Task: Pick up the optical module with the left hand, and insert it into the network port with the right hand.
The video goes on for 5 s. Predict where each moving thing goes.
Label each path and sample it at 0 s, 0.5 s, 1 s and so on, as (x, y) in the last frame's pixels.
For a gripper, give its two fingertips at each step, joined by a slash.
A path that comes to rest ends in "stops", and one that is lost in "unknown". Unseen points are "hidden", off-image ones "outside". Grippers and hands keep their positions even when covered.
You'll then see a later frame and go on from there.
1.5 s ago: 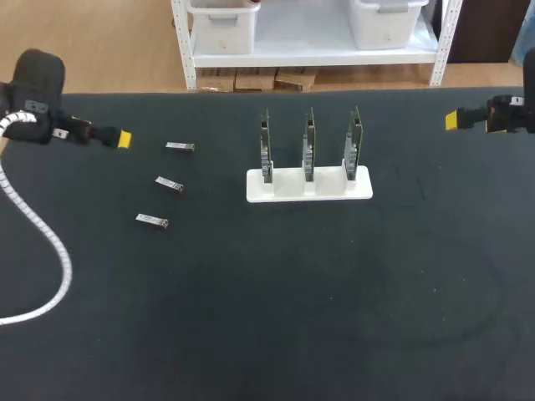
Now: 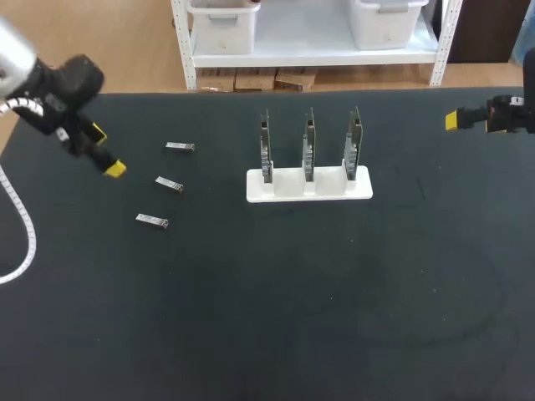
robot's left gripper: (101, 140)/(119, 170) (104, 168)/(110, 204) (104, 171)/(110, 206) (109, 165)/(113, 202) (127, 172)/(113, 216) (132, 187)/(114, 228) (145, 183)/(128, 220) (140, 186)/(123, 223) (144, 193)/(128, 228) (145, 196)/(131, 231) (140, 200)/(126, 236)

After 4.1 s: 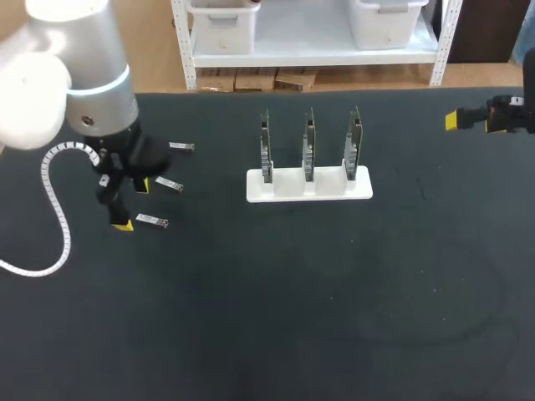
silver optical module: (152, 221) (152, 221) (152, 221) (152, 221) (152, 221) (154, 219) (166, 196) (174, 171) (171, 152) (175, 136) (187, 119)
robot's left gripper: (142, 193)/(128, 227) (144, 195)/(131, 229) (140, 203)/(126, 238) (146, 200)/(132, 236) (149, 199)/(136, 234) (142, 213)/(139, 221) (149, 201)/(148, 206) (160, 176)/(159, 181) (160, 151)/(159, 157) (155, 156)/(154, 162) (155, 156)/(154, 162)

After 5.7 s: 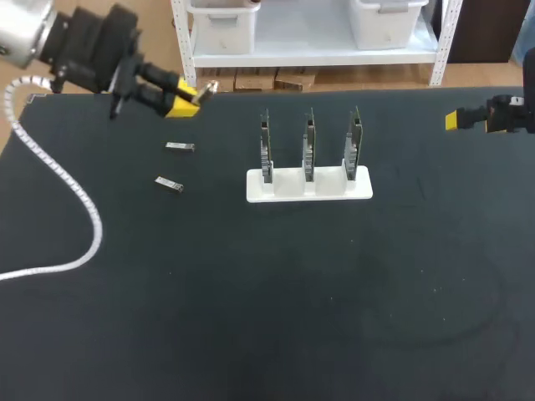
silver optical module: (205, 94) (248, 86) (268, 90) (273, 89) (270, 84) stops
robot's left gripper: (195, 103)/(193, 110) (242, 99)/(240, 105) (265, 103)/(264, 109) (270, 101)/(270, 107) (266, 94)/(265, 99) stops
robot's right gripper: (449, 124)/(486, 127) (449, 124)/(486, 127) (449, 124)/(486, 127) (449, 124)/(486, 127) (449, 124)/(486, 127) (449, 124)/(486, 127) (449, 124)/(486, 127) (427, 114)/(464, 107) (380, 93)/(407, 67) (344, 89)/(358, 56) (345, 85)/(352, 58)

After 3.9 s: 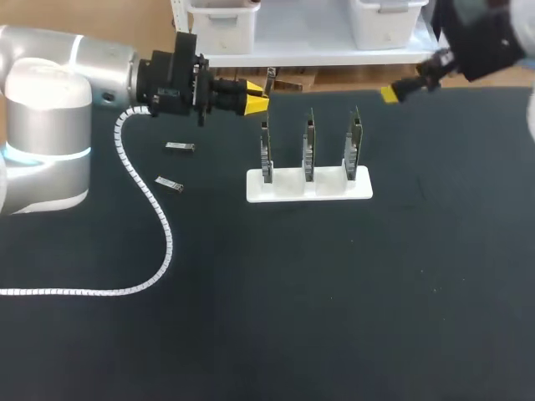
robot's right gripper: (387, 95)/(418, 72) (347, 89)/(362, 55) (344, 85)/(352, 58) (324, 78)/(323, 46) (286, 93)/(283, 53) (282, 91)/(278, 50) (279, 92)/(274, 52) (269, 97)/(266, 60) (269, 97)/(266, 61) (267, 92)/(262, 55) (264, 85)/(262, 67)

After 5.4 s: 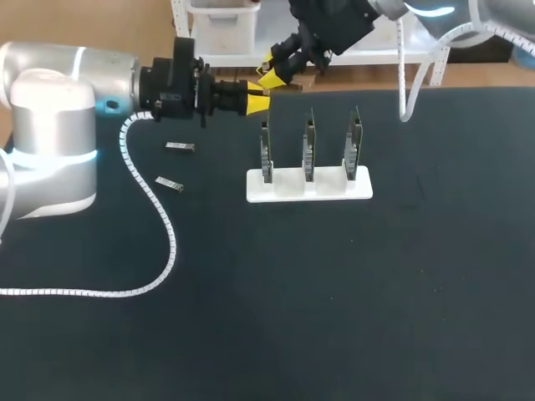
silver optical module: (265, 82) (267, 82) (266, 84) (264, 87) (263, 91) (263, 101) (263, 107) (260, 104) (261, 106) (267, 113) (267, 113)
robot's left gripper: (268, 96)/(268, 101) (269, 93)/(269, 107) (268, 84)/(269, 118) (258, 83)/(258, 120) (241, 81)/(241, 117) (228, 76)/(227, 111) stops
robot's right gripper: (263, 81)/(262, 73) (265, 81)/(264, 75) (263, 84)/(262, 78) (262, 86)/(261, 81) (262, 89)/(261, 84) (259, 99)/(259, 95) (263, 109)/(263, 104) (258, 101)/(257, 97) (259, 108)/(259, 103) (266, 115)/(266, 110) (265, 107)/(264, 102)

